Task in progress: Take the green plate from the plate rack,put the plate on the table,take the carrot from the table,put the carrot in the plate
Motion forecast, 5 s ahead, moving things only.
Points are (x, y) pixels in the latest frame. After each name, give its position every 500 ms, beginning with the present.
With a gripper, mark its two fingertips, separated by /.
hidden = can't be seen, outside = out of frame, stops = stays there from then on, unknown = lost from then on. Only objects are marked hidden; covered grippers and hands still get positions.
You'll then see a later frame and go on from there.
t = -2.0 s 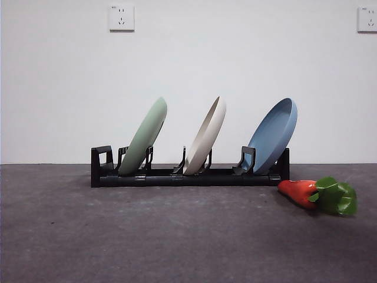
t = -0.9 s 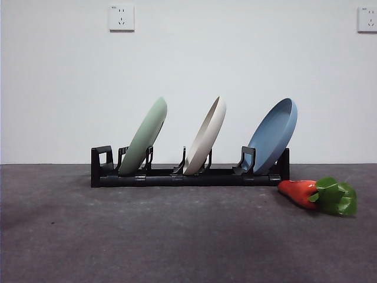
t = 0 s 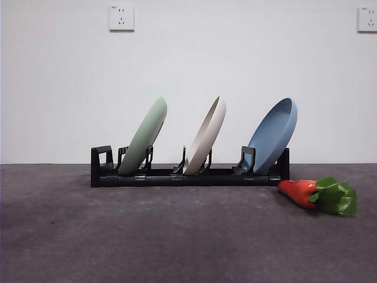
green plate: (143, 136) (143, 136) (143, 136) (143, 136) (144, 135) (148, 113) (142, 56) (150, 97) (174, 188) (178, 203) (178, 203)
left gripper: outside (28, 11)/(52, 1) (117, 59)/(150, 41) (135, 106)/(170, 97) (152, 119)/(167, 118) (159, 89)/(164, 90) outside (171, 114)/(176, 117) (182, 190)/(185, 198) (187, 194)/(194, 207) (201, 69)/(221, 74)

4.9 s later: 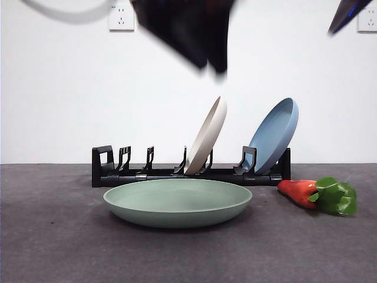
carrot with green leaves: (319, 195) (318, 195) (318, 196) (268, 148) (210, 178) (198, 196) stops
right gripper: (330, 33)/(376, 56) (293, 157)/(338, 166) (298, 187)/(325, 182) (250, 144)/(276, 136) (192, 179)/(218, 171) (180, 183)/(220, 180) (222, 61)/(285, 100) outside outside outside outside

